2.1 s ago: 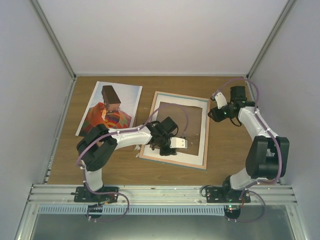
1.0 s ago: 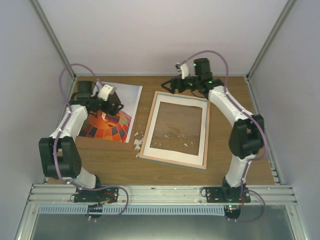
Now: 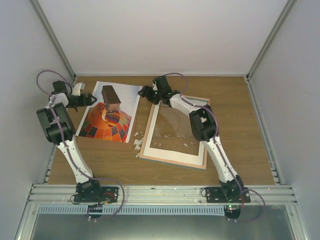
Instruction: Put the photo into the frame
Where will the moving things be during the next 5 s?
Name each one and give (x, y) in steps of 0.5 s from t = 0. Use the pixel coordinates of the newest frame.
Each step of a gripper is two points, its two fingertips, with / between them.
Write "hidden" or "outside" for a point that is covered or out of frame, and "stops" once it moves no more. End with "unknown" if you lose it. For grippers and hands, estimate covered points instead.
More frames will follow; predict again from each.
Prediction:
hot-air balloon photo: (111, 111) (111, 111) (114, 111) (114, 112) (114, 112) (114, 112) (113, 111) (125, 93) (145, 75) (163, 80) (171, 95)
robot's left gripper: (86, 101)/(97, 99) (87, 104)/(98, 103) (92, 104)/(101, 104) (91, 104)/(101, 104) (91, 104)/(101, 104) (93, 104)/(102, 104) (93, 104)/(102, 104) (86, 91)/(98, 92) (89, 78)/(101, 83) (89, 64)/(103, 84) (123, 85)/(128, 108)
robot's right gripper: (139, 93)/(147, 98) (135, 94)/(143, 100) (137, 95)/(142, 100) (140, 97)/(142, 99) (141, 98)/(142, 99) (137, 96)/(139, 97) (135, 96)/(136, 96) (138, 75)/(138, 75) (159, 58)/(159, 58) (180, 67)/(180, 66) (190, 80)/(190, 79)

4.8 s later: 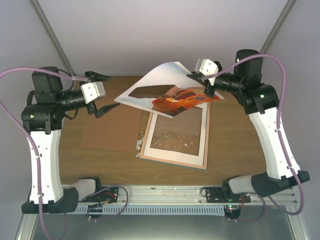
hot-air balloon photo: (169, 92) (174, 102) (178, 108) (178, 110) (178, 107) (173, 91) (169, 60) (175, 79) (174, 107) (179, 119) (179, 121)
robot's left gripper: (111, 78)/(119, 102) (137, 99)/(139, 116) (135, 90)/(141, 110) (139, 89)/(142, 102) (144, 103)/(144, 103) (149, 66)/(149, 66) (143, 32)/(143, 32) (165, 91)/(165, 91) (164, 130)/(164, 130) (166, 145)/(166, 145) (167, 148)/(167, 148)
robot's right gripper: (188, 75)/(188, 74) (191, 86)/(191, 85) (193, 92)/(193, 92) (193, 94)/(193, 94) (191, 96)/(192, 93) (199, 93)/(212, 73) (226, 84)/(240, 73) (227, 85)/(240, 76) (226, 88)/(238, 80) (225, 91)/(237, 83) (225, 92)/(237, 84)

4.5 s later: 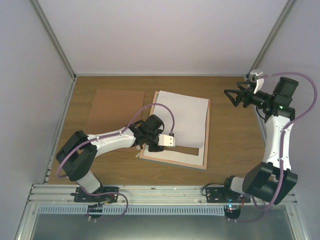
hot-air balloon photo: (179, 120) (179, 121) (178, 122) (177, 125) (177, 128) stops
robot's left gripper: (166, 145)/(166, 145) (167, 148)/(167, 148) (167, 148)/(167, 148) (169, 148)/(169, 148) (167, 143)/(169, 156) (168, 139)/(171, 155) (171, 139)/(173, 154) (171, 139)/(173, 156) (130, 103)/(142, 115) (87, 112)/(102, 112) (87, 115)/(99, 113)
robot's right gripper: (225, 91)/(237, 83) (225, 92)/(237, 84) (224, 92)/(236, 85) (224, 92)/(236, 85) (224, 93)/(236, 85) (218, 100)/(230, 92) (212, 105)/(225, 97) (211, 104)/(223, 97) (170, 95)/(180, 88) (128, 116)/(139, 113) (129, 114)/(142, 120)

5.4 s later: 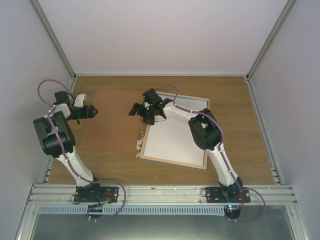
brown backing board: (114, 119) (112, 119) (109, 119) (108, 115) (109, 115) (113, 115) (126, 118) (134, 121) (134, 119) (133, 112) (138, 65)
robot's left gripper: (86, 113)/(97, 112) (93, 114)/(101, 113) (94, 113)/(101, 113) (94, 111)/(101, 111) (92, 110)/(101, 110) (77, 109)/(87, 107) (100, 114)/(108, 114) (109, 114)/(116, 115) (109, 114)/(116, 115) (107, 113)/(115, 113) (76, 79)/(90, 82)
robot's right gripper: (129, 115)/(143, 122) (128, 113)/(139, 119) (131, 115)/(134, 117) (131, 111)/(132, 111) (133, 110)/(133, 110) (137, 111)/(137, 111) (150, 113)/(150, 113) (159, 117)/(162, 119) (157, 118)/(161, 121) (154, 109)/(154, 109) (162, 70)/(162, 70)

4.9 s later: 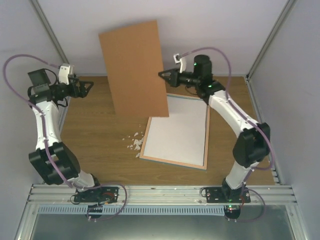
brown backing board: (135, 70) (153, 39) (162, 78) (166, 107) (164, 115) (164, 117) (166, 116) (160, 113) (151, 111) (151, 114) (159, 119)
robot's left gripper: (79, 80)/(93, 83) (73, 79)/(86, 81) (74, 65)/(85, 69) (121, 85)/(123, 92) (139, 102)/(138, 107) (140, 103)/(139, 105) (140, 103)/(139, 104) (138, 103)/(138, 103) (132, 104)/(132, 104) (128, 103)/(128, 103) (136, 109)/(136, 109)
robot's right gripper: (159, 74)/(160, 74) (187, 58)/(188, 57) (197, 103)/(197, 102) (192, 124)/(192, 124) (191, 132)/(191, 132) (192, 136)/(192, 136) (192, 138)/(192, 138) (193, 135)/(193, 132) (197, 126)/(201, 114) (199, 113)/(213, 96) (200, 110)/(217, 95)

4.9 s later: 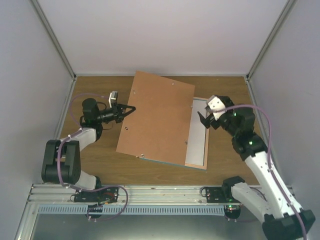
brown backing board: (158, 119) (165, 120) (172, 121) (176, 120) (175, 122) (171, 127) (170, 130) stops
robot's left gripper: (135, 109)/(135, 109) (141, 109)/(141, 109) (152, 109)/(152, 109) (153, 110)/(153, 109) (152, 116)/(153, 114) (141, 118)/(147, 115) (140, 115)/(147, 127) (154, 140)/(154, 154) (158, 146)/(155, 161) (161, 146)/(159, 160) (164, 138)/(165, 151)
robot's right gripper: (199, 112)/(216, 96) (218, 100)/(228, 97) (209, 116)/(214, 120) (202, 119)/(204, 121) (201, 119)/(201, 119) (195, 120)/(195, 120) (195, 123)/(195, 124) (196, 125)/(197, 126) stops

